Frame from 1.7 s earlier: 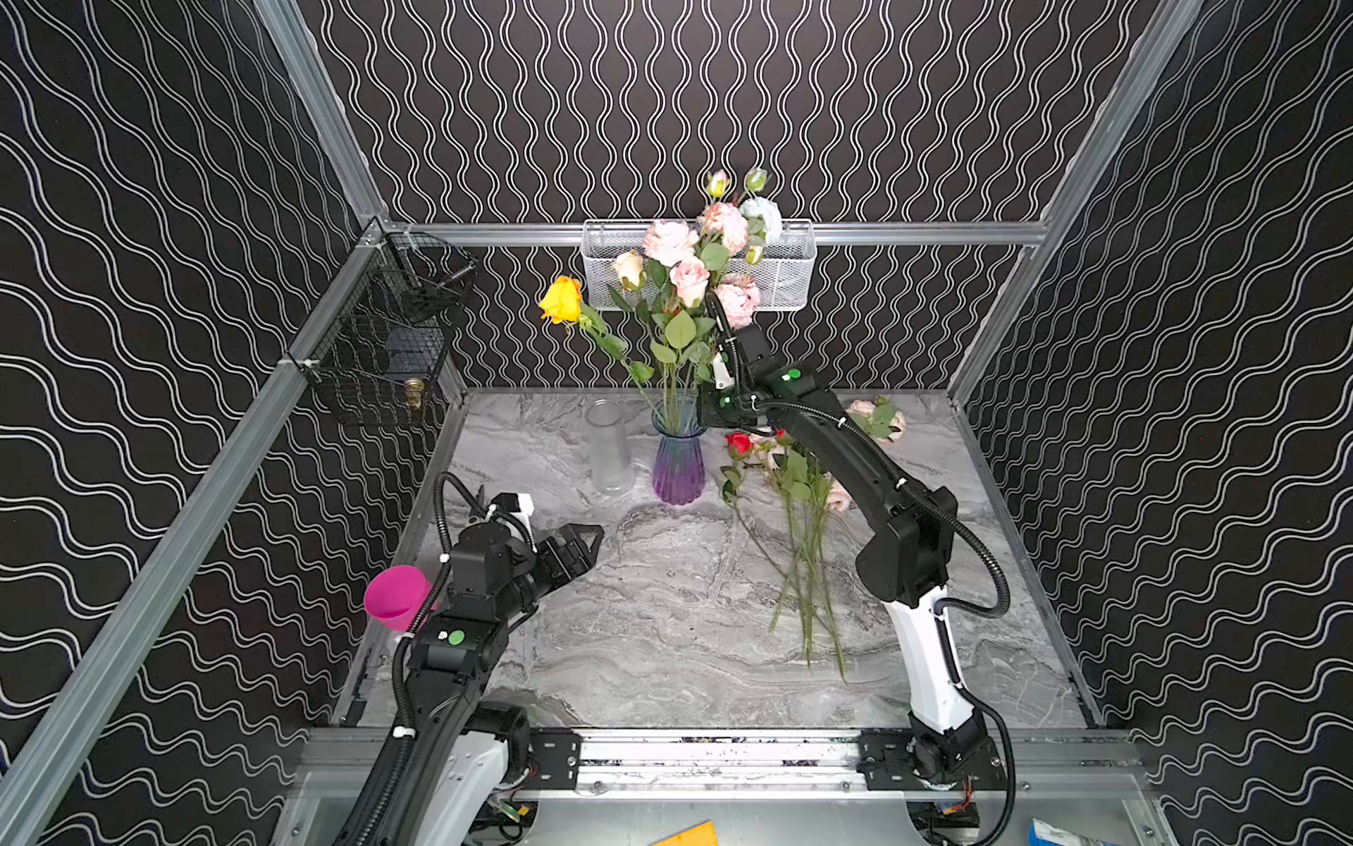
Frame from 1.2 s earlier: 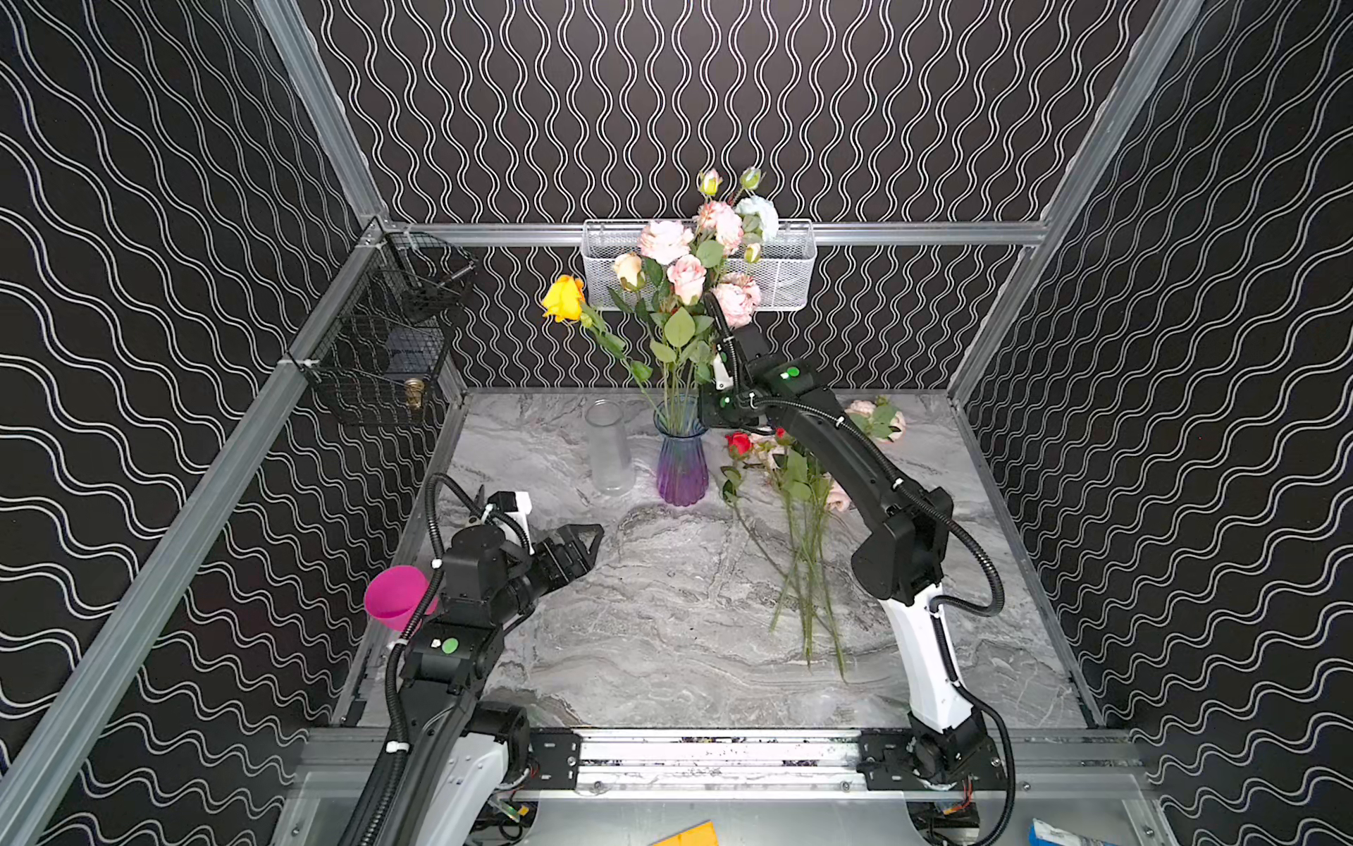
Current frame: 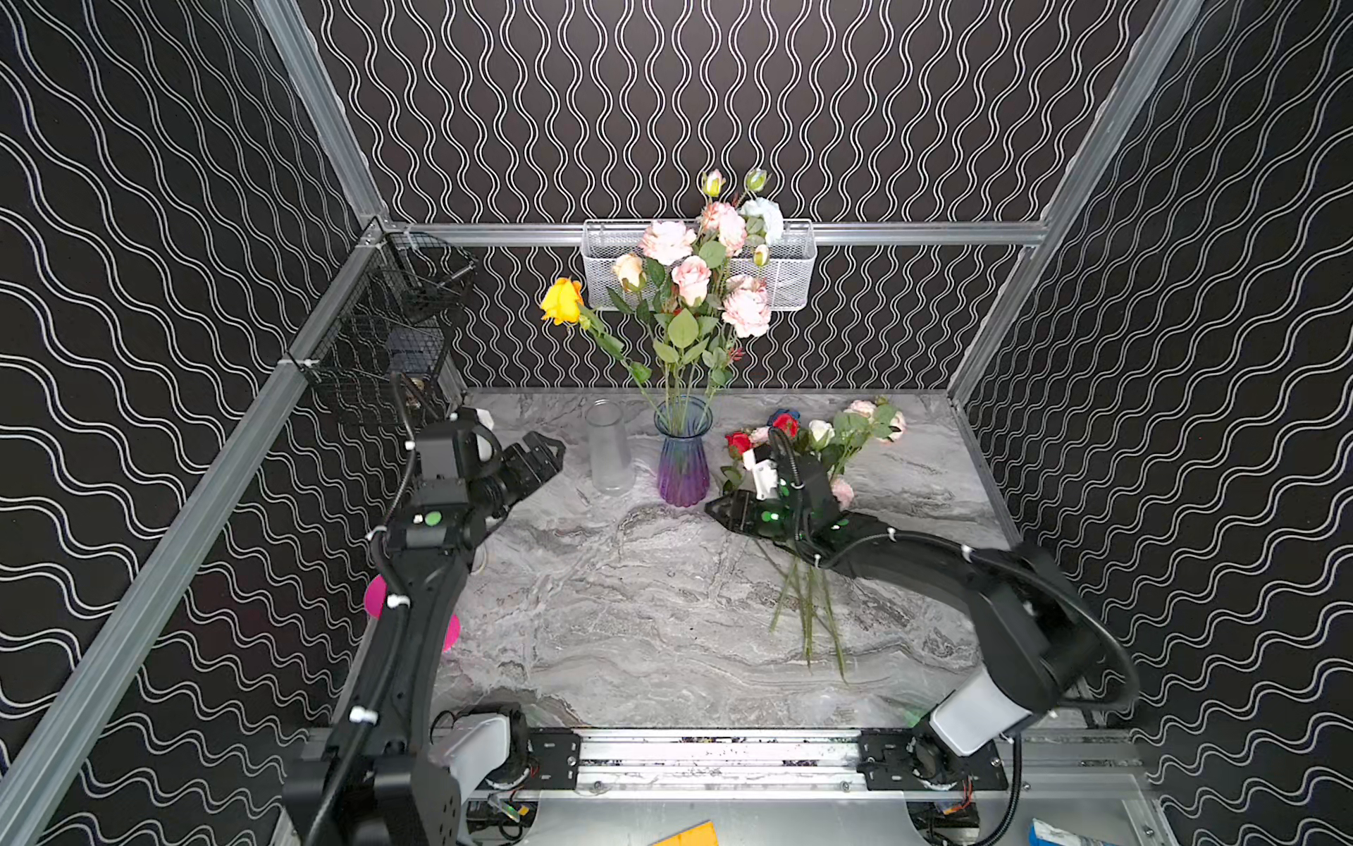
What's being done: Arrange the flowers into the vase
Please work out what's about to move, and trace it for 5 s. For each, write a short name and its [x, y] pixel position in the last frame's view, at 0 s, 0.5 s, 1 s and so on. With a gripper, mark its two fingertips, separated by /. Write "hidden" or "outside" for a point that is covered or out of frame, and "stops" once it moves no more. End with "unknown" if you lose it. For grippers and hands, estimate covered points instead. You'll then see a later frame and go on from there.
clear glass vase: [609, 446] [609, 446] [609, 446] [609, 446] [591, 424] [576, 412] [574, 419] [595, 479] [651, 538] [705, 567] [702, 568]
robot's left gripper: [527, 474]/[562, 445] [535, 448]/[567, 420] [554, 428]/[586, 407] [566, 417]/[597, 404] [576, 421]/[601, 413] [581, 420]/[593, 416] [579, 431]/[584, 430] [564, 466]/[569, 465] [656, 536]/[661, 538] [696, 543]/[701, 546] [688, 543]/[693, 546]
robot's right gripper: [706, 507]/[718, 509] [680, 498]/[690, 502] [687, 489]/[697, 494] [698, 489]/[711, 494] [721, 498]/[735, 502] [731, 500]/[746, 500] [735, 503]/[749, 503] [747, 495]/[763, 495] [772, 492]/[791, 492] stops

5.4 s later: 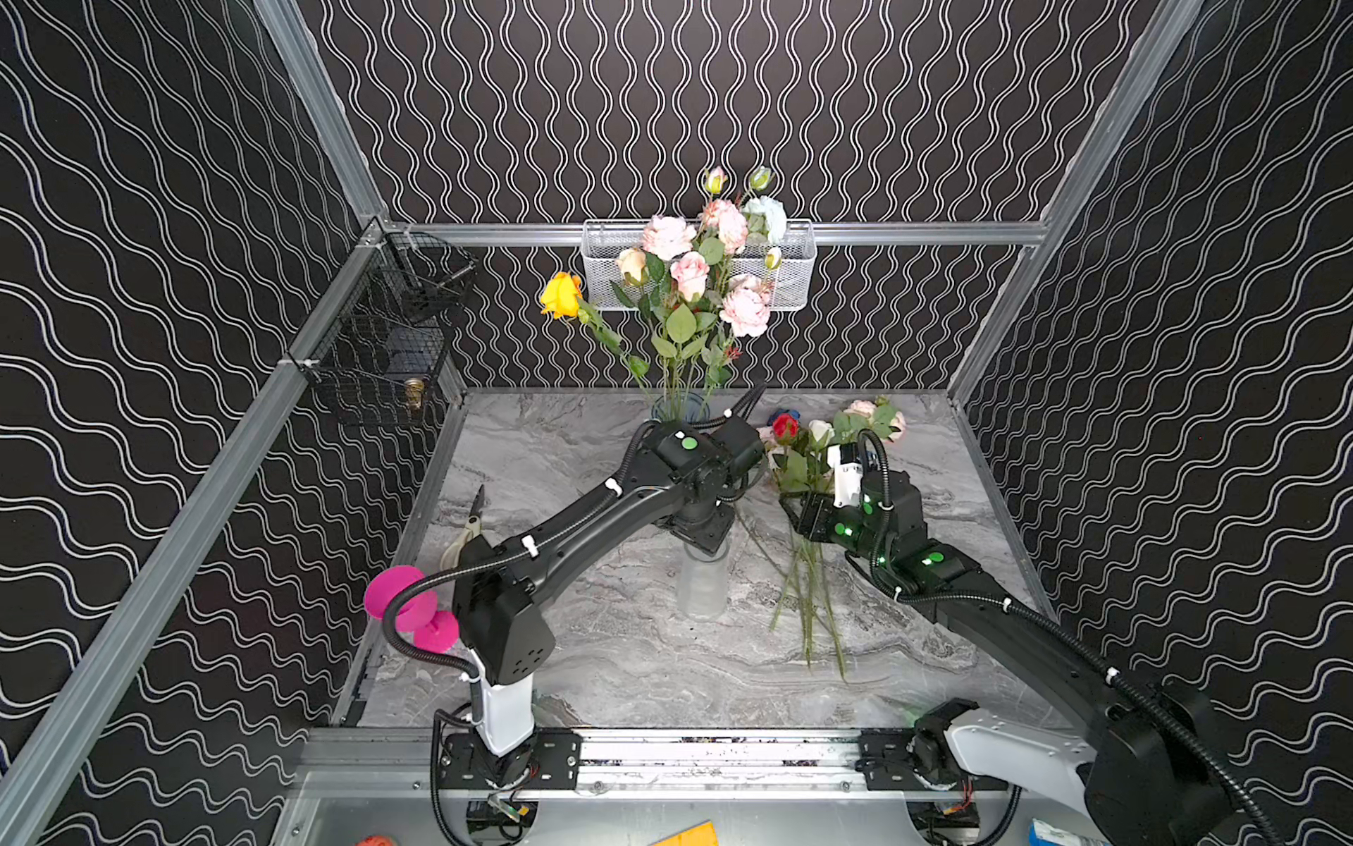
large red rose: [797, 503] [797, 503] [797, 503] [797, 503] [797, 503] [797, 503] [797, 501] [810, 483] [832, 437] [821, 387] [788, 340]
robot's left gripper: [677, 525]/[709, 542] [594, 479]/[659, 501] [547, 471]/[616, 475] [530, 532]/[592, 525] [550, 578]/[607, 571] [549, 588]/[604, 577] [528, 599]/[584, 581] [527, 599]/[583, 581] [535, 597]/[590, 580] [533, 599]/[588, 580] [545, 608]/[595, 587]
robot's right gripper: [781, 497]/[801, 498] [785, 494]/[806, 496] [779, 492]/[801, 492] [776, 500]/[789, 500] [803, 510]/[818, 512] [796, 515]/[806, 516] [783, 504]/[786, 504] [799, 483]/[799, 483] [819, 438]/[820, 438] [828, 390]/[828, 390] [780, 343]/[781, 343]

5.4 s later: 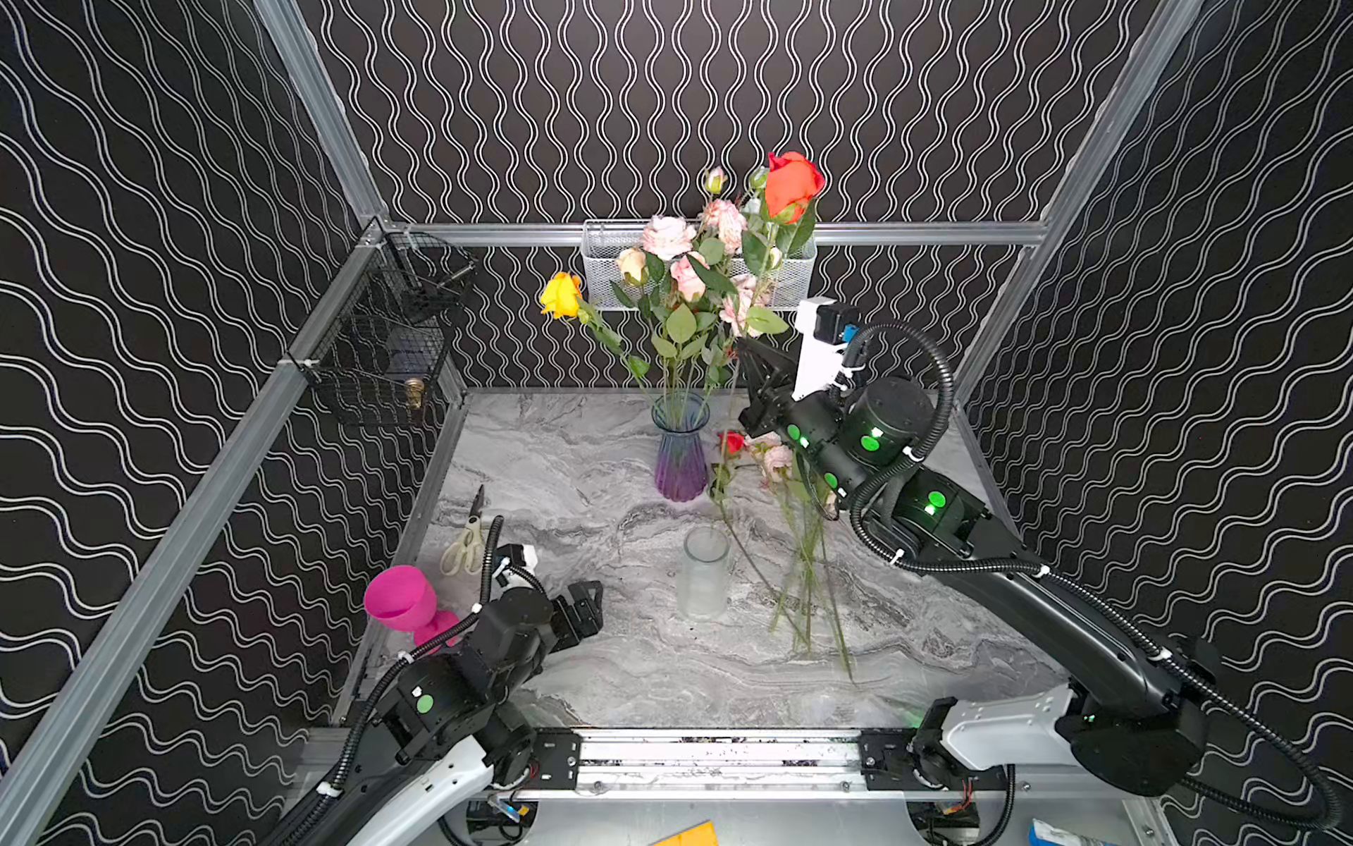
large red rose: [761, 302] [693, 376] [693, 455] stops
robot's left gripper: [550, 603]/[599, 586] [551, 604]/[601, 588] [547, 599]/[600, 586] [549, 596]/[604, 586] [533, 597]/[589, 584] [511, 609]/[566, 587] [538, 595]/[592, 578] [563, 584]/[613, 571] [577, 583]/[623, 570] stops
robot's right gripper: [741, 343]/[741, 343] [695, 412]/[696, 412] [697, 480]/[701, 478] [710, 479]/[723, 474] [747, 485]/[770, 476] [824, 492]/[847, 498] [790, 528]/[813, 530] [795, 527]/[818, 528] [784, 518]/[796, 518] [782, 504]/[784, 504] [784, 489]/[785, 489]

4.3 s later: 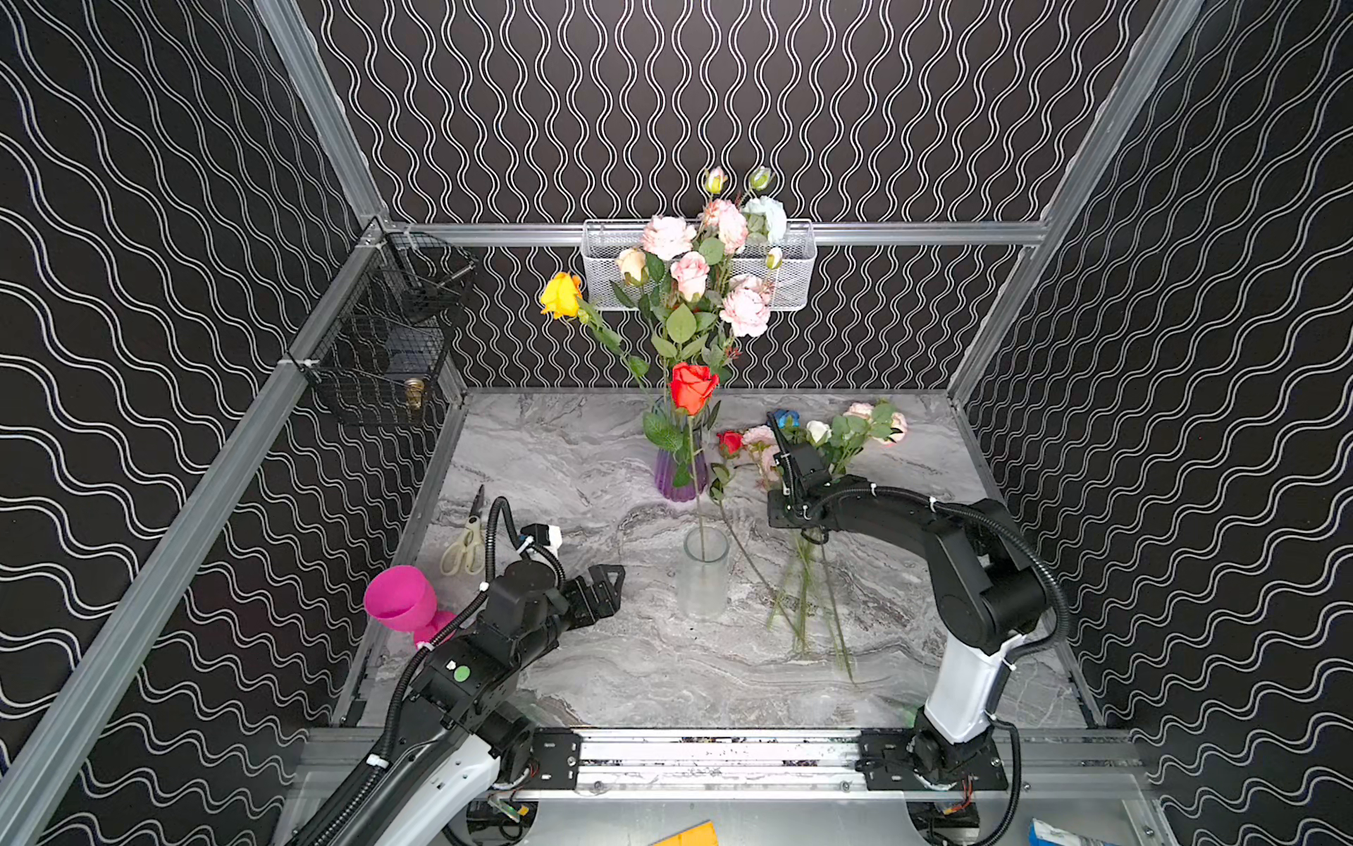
pale pink double flower with bud: [784, 514] [791, 518] [774, 541] [767, 541] [763, 528] [763, 503] [820, 423] [857, 334] [800, 358] [737, 423] [728, 439]
robot's right gripper: [778, 511]/[788, 510] [788, 487]/[789, 487] [768, 527]/[785, 528] [756, 531]/[774, 533] [757, 536]/[758, 536] [764, 500]/[765, 500] [816, 453]/[817, 453] [875, 369]/[875, 368] [772, 393]/[772, 393] [726, 460]/[729, 458] [731, 474]/[744, 466]

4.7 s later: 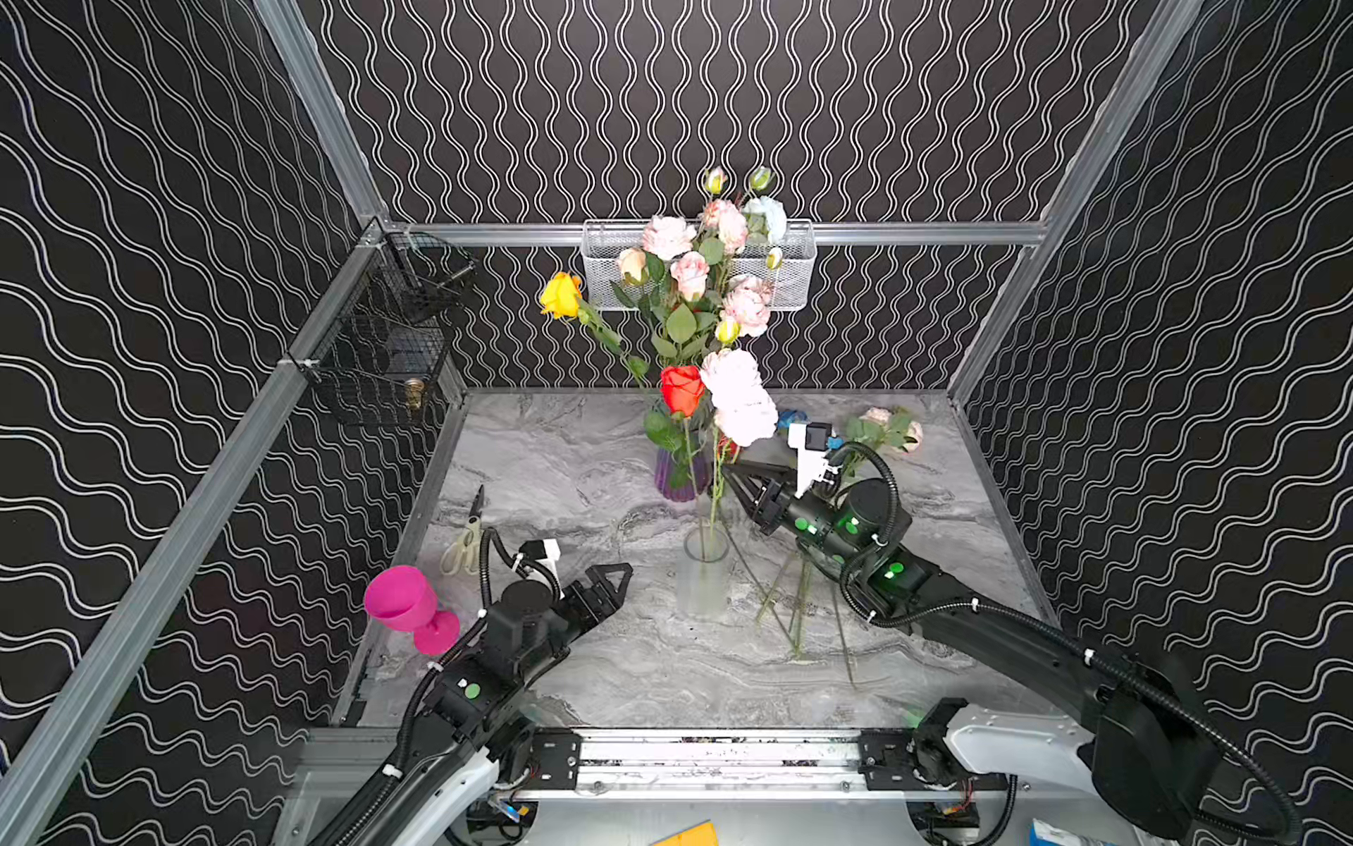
white rose: [825, 522] [825, 522] [825, 522] [822, 522] [820, 522] [820, 522] [816, 520] [825, 496] [852, 432] [892, 351] [767, 370]
robot's left gripper: [598, 590]/[629, 567] [603, 588]/[633, 566] [603, 604]/[632, 580] [611, 604]/[643, 582] [617, 598]/[646, 577] [617, 595]/[646, 574] [616, 594]/[646, 573] [617, 586]/[647, 566] [599, 556]/[631, 543] [550, 563]/[575, 546] [554, 571]/[579, 556]
robot's right gripper: [725, 467]/[732, 462] [741, 478]/[756, 469] [830, 493]/[836, 495] [813, 524]/[825, 526] [818, 521]/[820, 521] [814, 516]/[819, 517] [810, 515]/[818, 517] [820, 500]/[821, 501] [840, 461]/[841, 461] [838, 396]/[839, 395] [746, 410]/[747, 410]

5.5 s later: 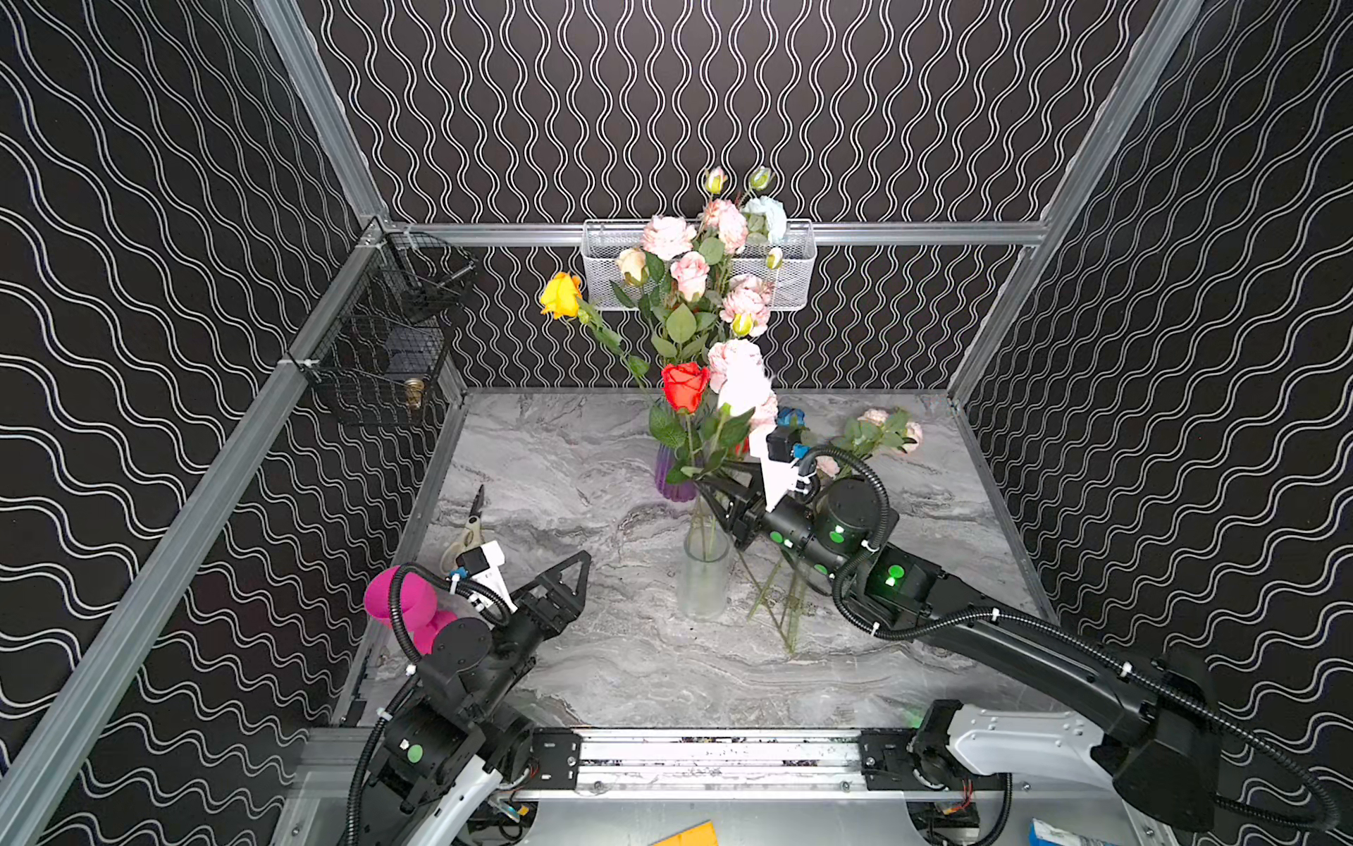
white rose: [721, 459] [726, 466] [742, 466] [759, 460] stops
blue rose: [799, 501] [799, 501] [799, 501] [799, 501] [799, 501] [799, 501] [799, 501] [799, 501] [799, 501] [801, 478] [874, 443]
robot's left gripper: [559, 571]/[587, 555] [571, 573]/[598, 555] [577, 573]/[603, 555] [574, 575]/[600, 557] [573, 574]/[600, 555] [590, 584]/[619, 563] [605, 589]/[634, 571] [619, 591]/[645, 574] [619, 585]/[645, 570] [618, 574]/[645, 563] [608, 555]/[637, 550]
robot's right gripper: [696, 475]/[711, 462] [701, 467]/[728, 448] [715, 470]/[749, 454] [726, 504]/[760, 486] [754, 503]/[782, 487] [815, 534]/[816, 533] [807, 524]/[810, 524] [788, 490]/[801, 493] [787, 492]/[796, 494] [789, 476]/[789, 477] [849, 475]/[850, 475]

